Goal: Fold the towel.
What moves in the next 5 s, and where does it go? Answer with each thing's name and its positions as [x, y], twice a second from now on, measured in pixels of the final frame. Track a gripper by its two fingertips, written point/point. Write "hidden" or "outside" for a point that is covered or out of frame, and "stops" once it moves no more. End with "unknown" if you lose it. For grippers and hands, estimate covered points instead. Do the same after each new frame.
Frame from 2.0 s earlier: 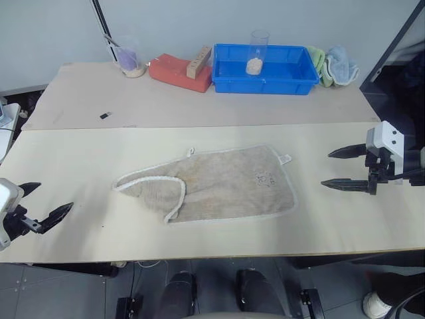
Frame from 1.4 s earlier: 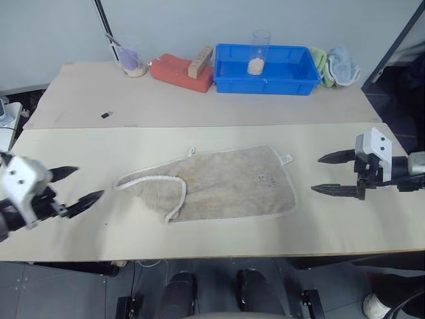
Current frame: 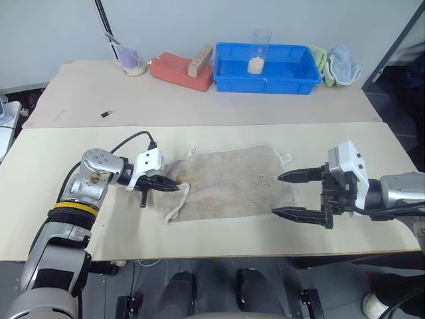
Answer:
beige towel: [214, 184] [213, 183] [211, 182] [208, 171] [202, 138] [208, 175] [202, 182] [201, 179] [200, 176] [198, 177] [196, 178]
left gripper: [179, 184]/[180, 189] [149, 173]/[152, 177] [136, 168]/[140, 172] [123, 146]/[126, 148] [121, 94]/[125, 96] [126, 159]/[130, 160] [116, 161]/[120, 163] [113, 157]/[116, 158] [112, 160]/[116, 161] [92, 148]/[118, 157] [142, 163]/[153, 189]
right gripper: [277, 178]/[271, 211] [289, 194]/[288, 226] [289, 200]/[288, 216] [291, 192]/[290, 195] [302, 114]/[300, 118] [301, 186]/[299, 190] [293, 185]/[291, 189] [281, 167]/[280, 169] [278, 159]/[276, 161] [306, 135]/[286, 149] [290, 156]/[275, 164]

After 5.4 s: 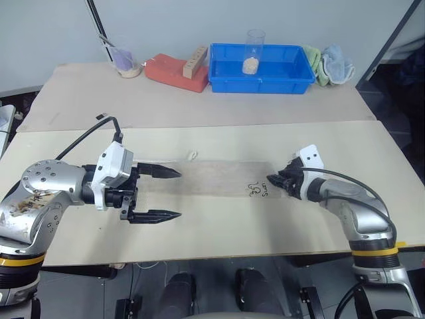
beige towel: [195, 178] [215, 175] [218, 173] [212, 174] [212, 175] [215, 175] [213, 175] [212, 175] [236, 172] [242, 178] [239, 177]
left gripper: [181, 175]/[181, 214] [188, 175]/[187, 215] [191, 173]/[190, 214] [187, 168]/[191, 206] [151, 166]/[172, 189] [126, 189]/[152, 185] [150, 184]/[164, 175] [155, 173]/[159, 174] [228, 167]/[234, 172] [262, 173]/[272, 191] [218, 151]/[226, 184]
right gripper: [277, 173]/[266, 176] [288, 165]/[283, 168] [262, 162]/[259, 164] [227, 170]/[224, 172] [239, 153]/[226, 169] [228, 144]/[217, 172] [229, 140]/[220, 169] [248, 144]/[240, 173] [284, 154]/[278, 184] [294, 159]/[286, 189] [273, 143]/[258, 166]

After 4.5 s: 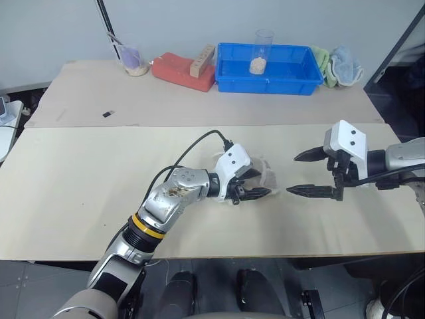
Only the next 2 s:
beige towel: [242, 178] [239, 177] [238, 177] [261, 153] [272, 145]
left gripper: [262, 173]/[272, 191] [218, 151]/[226, 184] [189, 162]/[193, 202] [181, 157]/[187, 197] [172, 146]/[183, 182]
right gripper: [294, 159]/[286, 189] [273, 143]/[258, 166] [264, 158]/[248, 172] [280, 144]/[273, 147] [299, 132]/[285, 135]

